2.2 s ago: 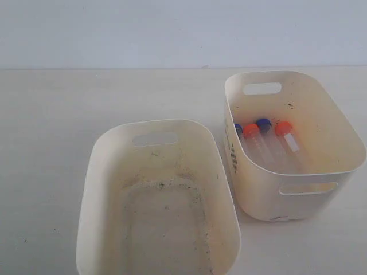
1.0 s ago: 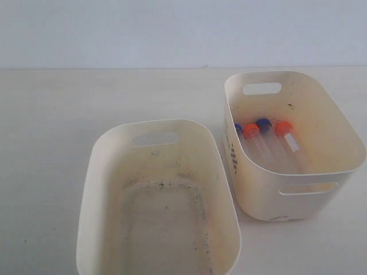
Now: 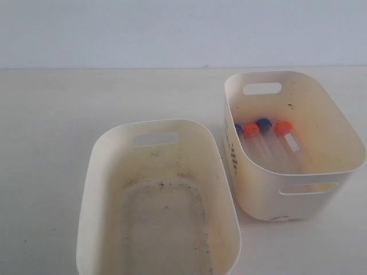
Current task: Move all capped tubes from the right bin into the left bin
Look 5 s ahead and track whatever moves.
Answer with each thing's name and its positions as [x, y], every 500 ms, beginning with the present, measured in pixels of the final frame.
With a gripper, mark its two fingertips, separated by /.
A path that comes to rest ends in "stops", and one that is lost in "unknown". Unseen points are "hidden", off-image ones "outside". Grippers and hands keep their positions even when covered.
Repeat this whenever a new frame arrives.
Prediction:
orange-capped clear tube: [260, 146] [260, 146] [260, 146] [260, 146] [260, 146] [260, 146] [260, 146] [261, 147] [264, 147] [267, 134] [270, 119]
orange-capped clear tube: [293, 146] [293, 146] [293, 146] [293, 146] [293, 146] [293, 146] [293, 146] [293, 146] [293, 146] [296, 155] [301, 166]
blue-capped clear tube: [274, 143] [274, 143] [274, 143] [274, 143] [274, 143] [274, 143] [274, 143] [274, 143] [278, 143] [281, 142] [284, 142]
robot's right gripper: outside [311, 100]/[340, 96] [275, 99]/[301, 98] [263, 123]/[274, 122] [257, 132]/[277, 131] [261, 133]/[286, 131] [258, 141]/[283, 137] [264, 145]/[289, 141] [266, 147]/[281, 144] [255, 152]/[280, 149] [261, 157]/[277, 154]

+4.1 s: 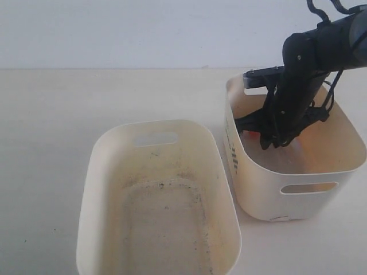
orange-capped clear tube: [264, 147] [267, 131] [270, 116] [274, 101] [241, 81] [149, 149] [158, 216] [158, 217] stops
orange-capped clear tube: [293, 146] [297, 157] [301, 168] [306, 180] stops
blue-capped clear tube: [279, 143] [282, 142] [285, 142] stops
robot's right gripper: [266, 147]/[277, 146] [256, 155]/[282, 151] [261, 157]/[277, 154] [267, 110]/[286, 107] [220, 92]/[241, 90] [135, 165]/[160, 160] [133, 186]/[170, 178] [234, 76]/[235, 76] [256, 85]/[257, 84] [275, 120]/[275, 120] [274, 118]/[275, 118]

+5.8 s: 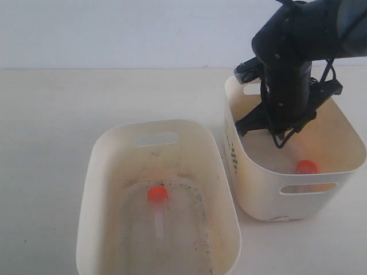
robot's right gripper: [279, 135]/[296, 127] [286, 137]/[303, 131] [272, 138]/[290, 134] [269, 135]/[286, 131] [259, 137]/[295, 129] [267, 142]/[302, 132] [268, 142]/[303, 133] [269, 142]/[304, 131] [269, 142]/[304, 131] [269, 153]/[302, 142] [273, 153]/[302, 142]

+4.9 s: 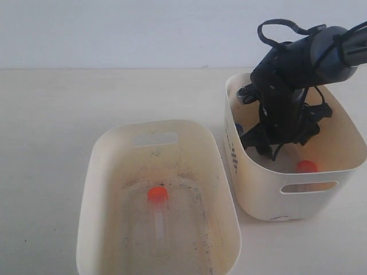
robot's right gripper: [271, 154]/[304, 141] [285, 149]/[298, 143] [277, 154]/[302, 143] [262, 162]/[286, 152] [270, 141]/[294, 129] [276, 139]/[301, 128] [281, 136]/[306, 124] [269, 138]/[294, 127] [274, 148]/[298, 137] [277, 147]/[301, 136] [282, 152]/[306, 140]

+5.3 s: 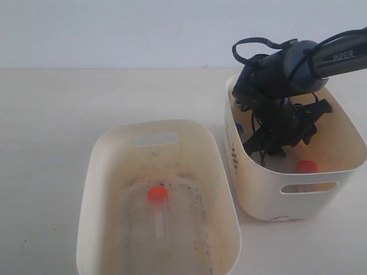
orange-capped clear tube: [159, 219] [159, 219] [159, 219] [159, 219] [159, 219] [159, 219] [159, 219] [164, 219] [177, 218] [174, 219] [159, 221]
blue-capped clear tube: [287, 142] [289, 143] [291, 143] [290, 128] [289, 103] [218, 99] [147, 133] [137, 182] [120, 190] stops
robot's right gripper: [284, 153]/[308, 140] [291, 153]/[309, 143] [293, 153]/[308, 145] [293, 151]/[308, 142] [281, 116]/[300, 110] [232, 88]/[255, 83] [115, 155]/[143, 148] [124, 194]/[171, 177] [202, 116]/[205, 115] [277, 86]/[277, 85] [261, 117]/[262, 117]

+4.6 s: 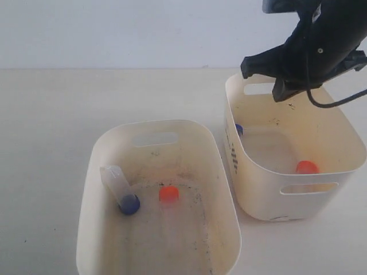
orange-capped clear tube: [171, 219] [158, 221] [153, 221] stops
robot's right gripper: [276, 96]/[276, 96] [256, 122]/[257, 122] [248, 123]/[248, 123] [264, 122]/[265, 122] [260, 136]/[260, 136] [245, 143]/[269, 148] [232, 143]/[267, 148] [243, 144]/[273, 147] [233, 144]/[267, 149] [232, 153]/[266, 158] [242, 153]/[258, 155]

